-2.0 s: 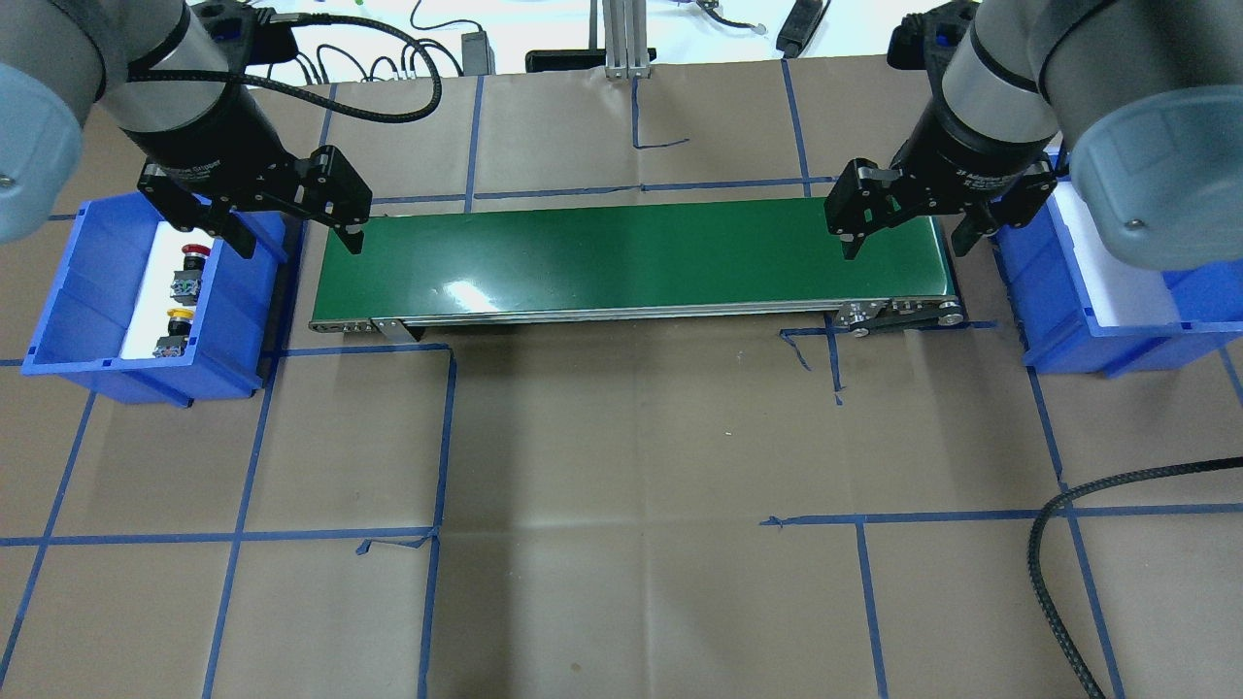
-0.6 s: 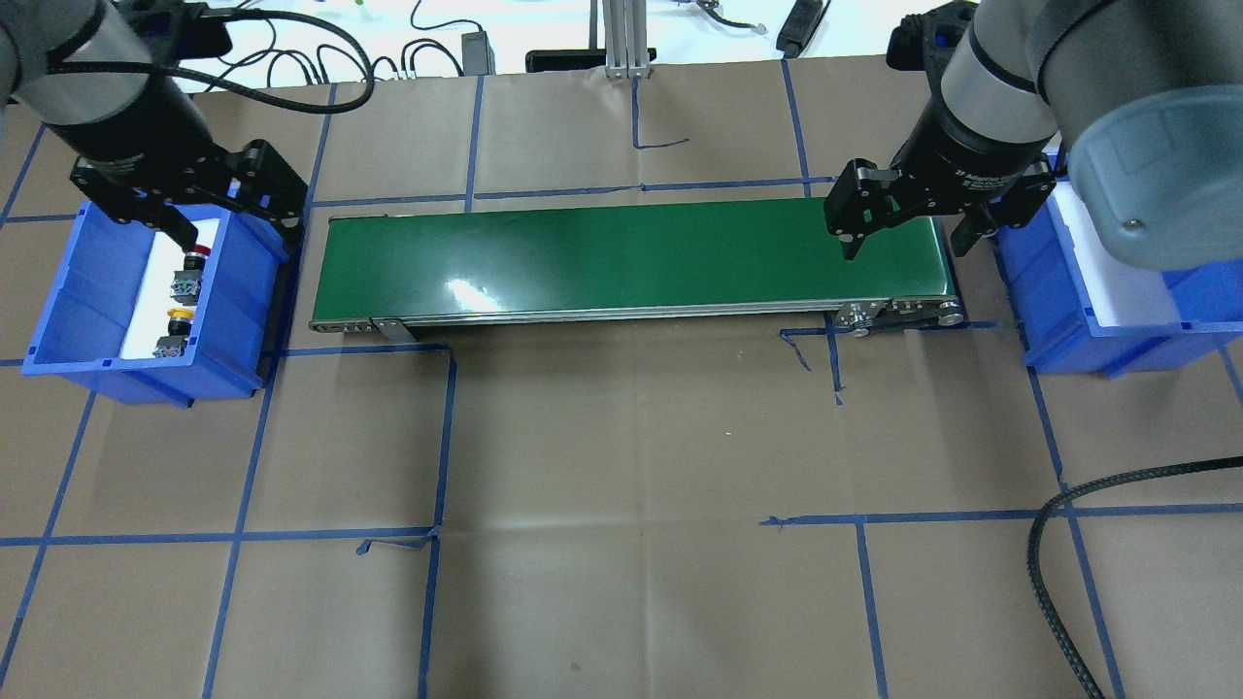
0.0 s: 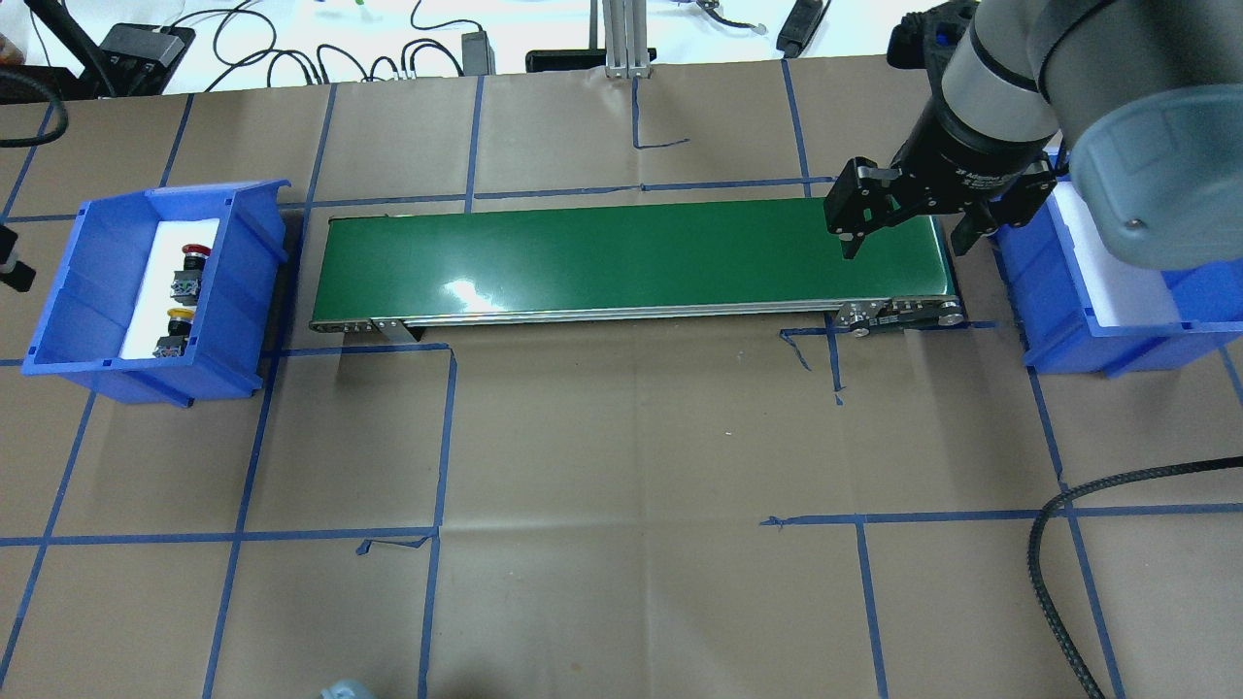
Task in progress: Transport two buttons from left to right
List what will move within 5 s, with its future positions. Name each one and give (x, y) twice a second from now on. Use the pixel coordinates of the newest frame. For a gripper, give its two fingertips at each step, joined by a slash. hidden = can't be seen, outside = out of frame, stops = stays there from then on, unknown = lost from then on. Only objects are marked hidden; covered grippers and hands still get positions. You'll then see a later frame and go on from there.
yellow push button: (175, 334) (175, 334) (175, 334) (175, 334) (175, 334) (175, 334) (170, 332) (147, 320) (89, 287) (96, 264) (178, 242)
robot's left gripper: outside/(29, 284) outside/(26, 290) (39, 290)/(114, 288) (91, 327)/(160, 324) (126, 347)/(190, 344) (142, 359)/(203, 355) (155, 359)/(196, 357) (144, 344)/(173, 343) (86, 313)/(118, 312) (56, 292)/(90, 290) (191, 254)/(224, 251)

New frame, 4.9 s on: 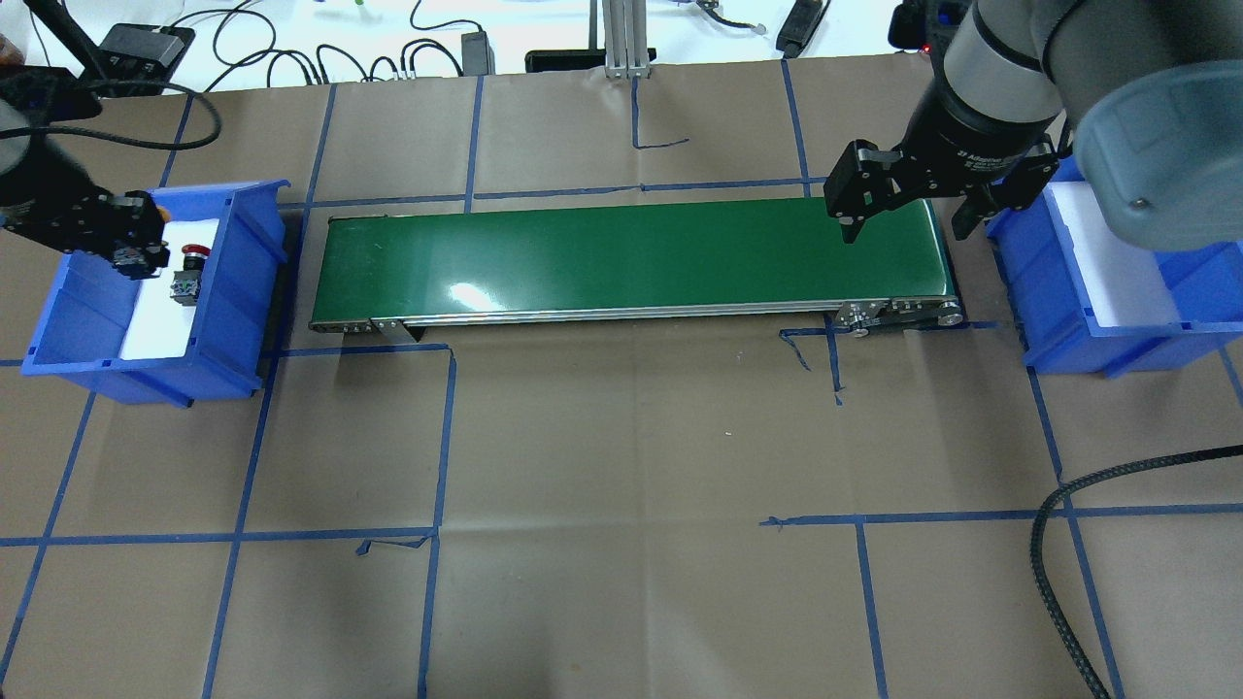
yellow push button: (140, 241) (275, 244) (381, 249) (407, 255) (425, 257) (447, 256) (464, 254) (482, 254) (500, 253) (518, 252) (536, 250)
robot's left gripper: (137, 265)/(170, 262) (298, 257)/(331, 254) (384, 268)/(414, 267) (398, 266)/(427, 265) (375, 261)/(439, 258) (324, 216)/(400, 212) (229, 200)/(307, 195) (101, 223)/(177, 216) (74, 244)/(146, 237) (118, 259)/(185, 254) (145, 275)/(207, 272)

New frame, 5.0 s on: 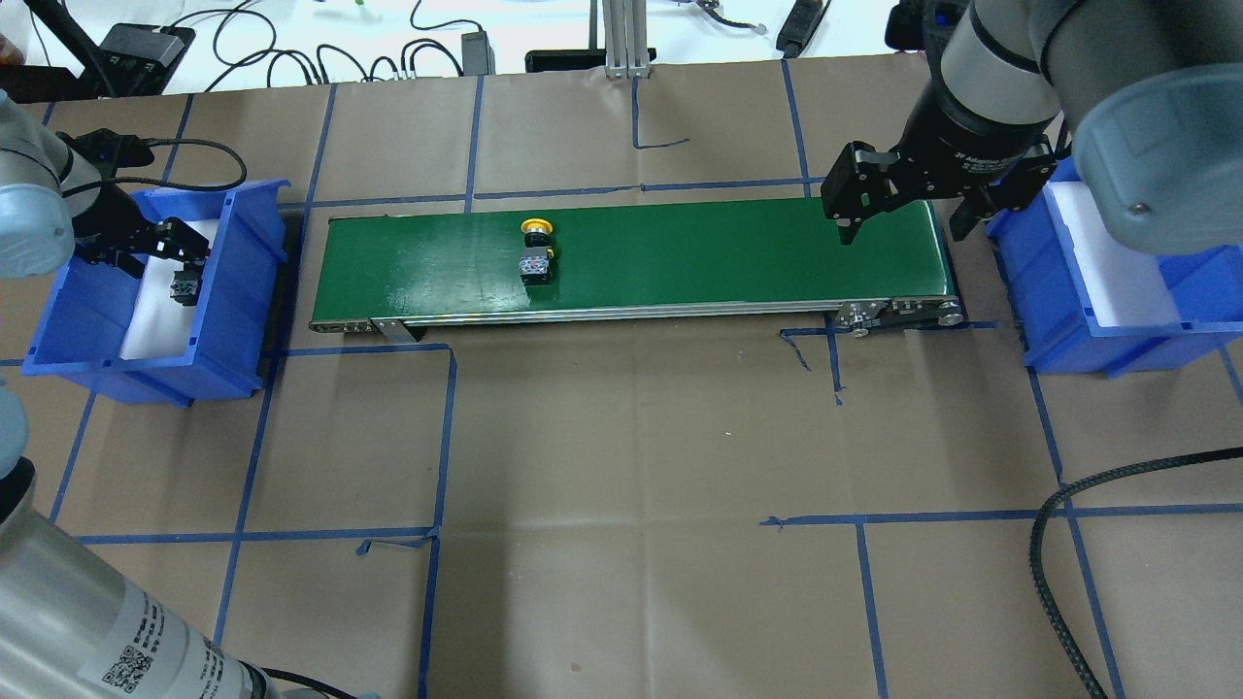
yellow push button: (536, 250) (553, 250) (570, 250) (587, 249) (604, 249) (622, 247) (640, 247) (658, 245) (675, 245) (692, 243) (709, 243)
red push button: (188, 274) (188, 274) (168, 261) (142, 246) (105, 229) (192, 213) (282, 208) (336, 224) (355, 240) (366, 252) (369, 250)
robot's left gripper: (145, 275)/(207, 272) (162, 285)/(215, 282) (177, 283)/(204, 281) (129, 257)/(159, 255) (93, 241)/(127, 239) (168, 220)/(202, 219) (277, 215)/(311, 214) (327, 233)/(361, 233) (345, 253)/(376, 252) (358, 265)/(388, 264) (360, 259)/(390, 259)

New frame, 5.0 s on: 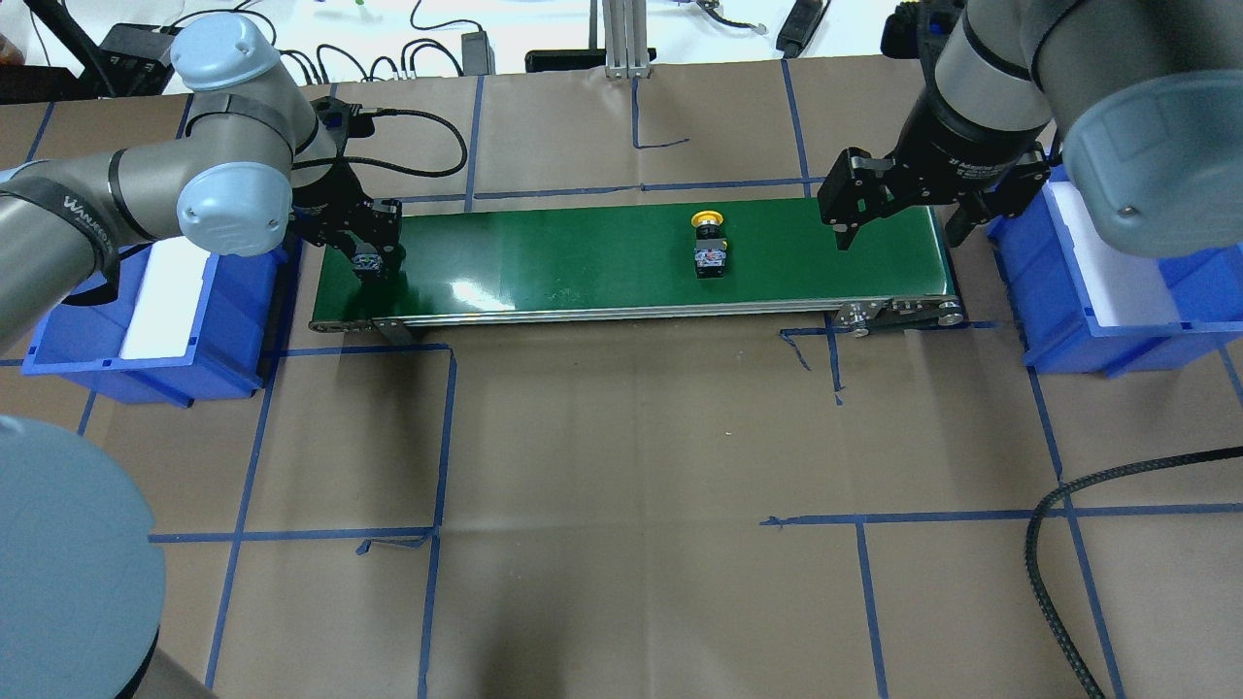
yellow push button: (709, 243) (727, 242) (744, 241) (763, 241) (781, 241) (799, 239) (821, 239) (850, 235) (952, 193) (1097, 155) (1133, 207)
red push button: (369, 250) (391, 254) (408, 254) (426, 254) (444, 253) (462, 251) (480, 250) (497, 249) (514, 248) (531, 246) (549, 245)
robot's left gripper: (360, 259)/(390, 259) (314, 231)/(383, 227) (263, 225)/(348, 218) (275, 255)/(371, 251) (286, 275)/(381, 275) (282, 272)/(376, 276) stops
robot's right gripper: (845, 240)/(946, 238) (844, 240)/(945, 237) (832, 215)/(928, 213) (812, 169)/(897, 166) (775, 198)/(849, 202) (767, 219)/(838, 222) (781, 233)/(848, 235) (823, 239)/(862, 236) (923, 186)/(960, 179) (1089, 156)/(1129, 145) (1156, 212)/(1194, 203)

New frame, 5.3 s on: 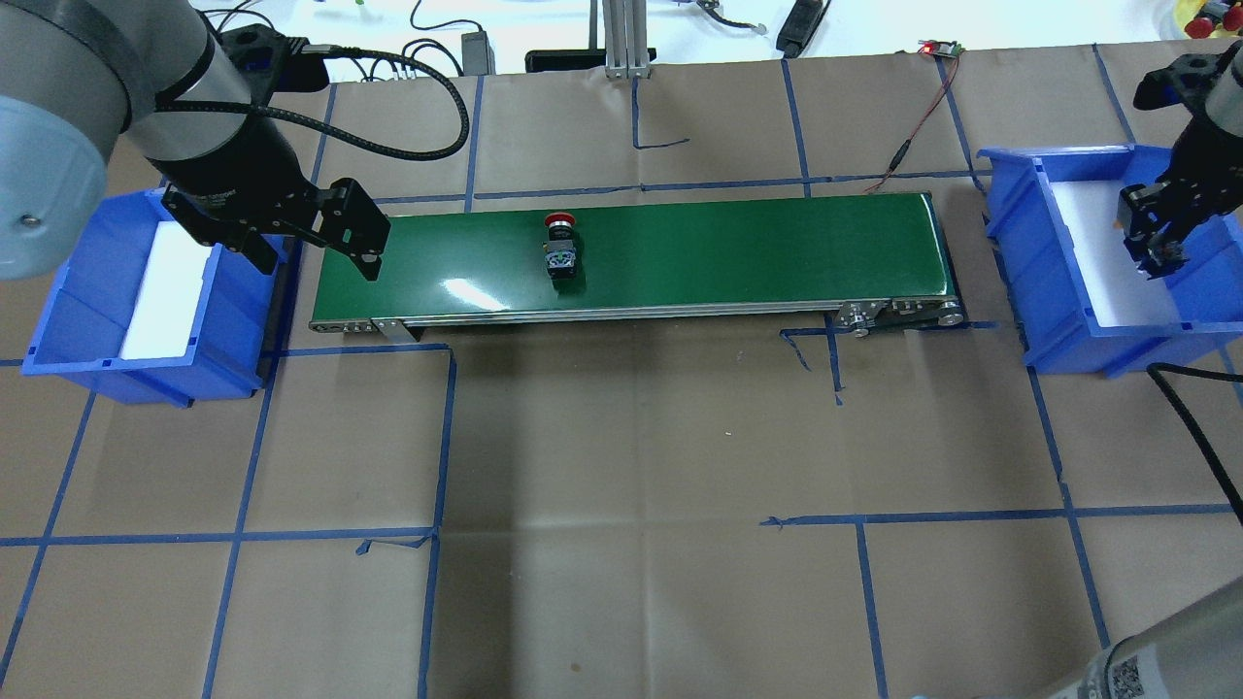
yellow push button: (1154, 237) (1132, 278) (1126, 293) (1113, 297) stops
red push button: (559, 245) (578, 245) (596, 243) (615, 243) (633, 243) (652, 242) (671, 240) (690, 239) (708, 238) (727, 237) (746, 237)
robot's right gripper: (1137, 243)/(1174, 235) (1114, 281)/(1148, 274) (1108, 297)/(1142, 291) (1101, 283)/(1174, 269) (1155, 183)/outside (1020, 95)/(1111, 92) (870, 116)/(960, 127) (833, 166)/(922, 174) (821, 200)/(907, 209) (799, 192)/(878, 200) (757, 207)/(829, 211)

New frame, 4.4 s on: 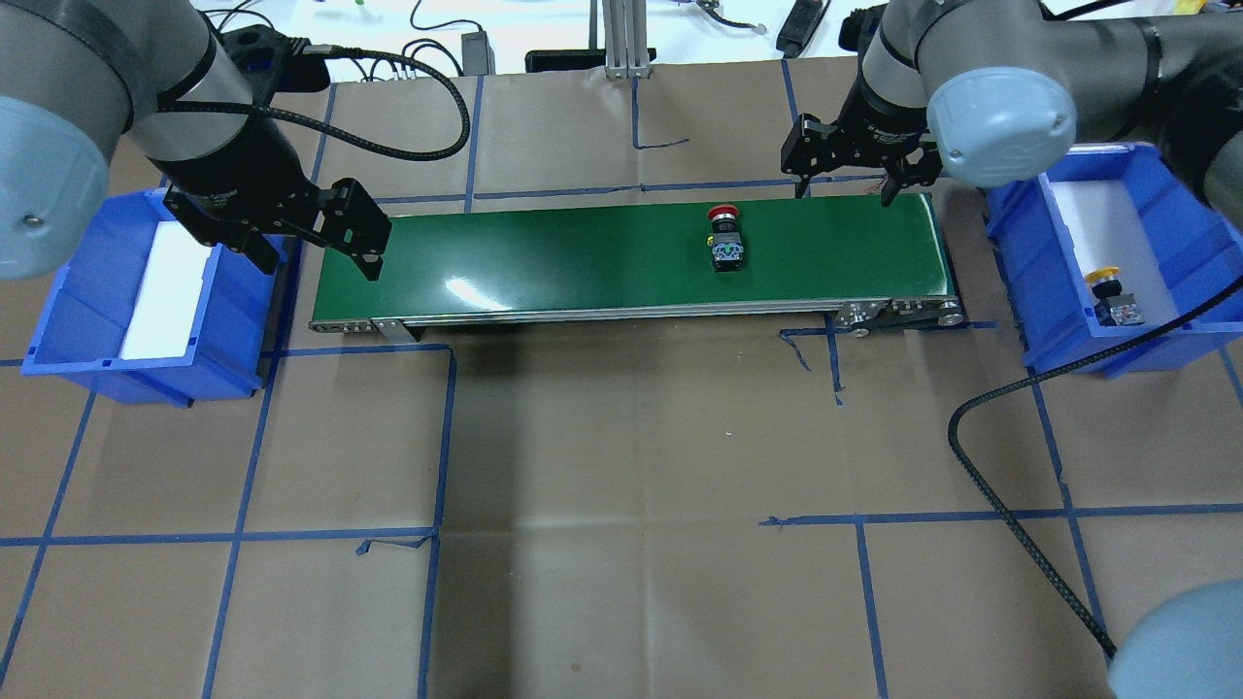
red push button: (724, 237) (743, 237) (762, 237) (791, 229) (835, 211) (962, 189) (1123, 166) (1149, 175) (1120, 197) (1094, 216) (1086, 221)
robot's right gripper: (804, 190)/(884, 198) (763, 206)/(836, 211) (742, 219)/(812, 221) (750, 244)/(805, 246) (795, 242)/(827, 242) (939, 172)/(977, 170) (1130, 165)/(1171, 160) (1140, 189)/(1174, 183) (1105, 214)/(1135, 209) (1084, 233)/(1113, 228) (1074, 233)/(1108, 228)

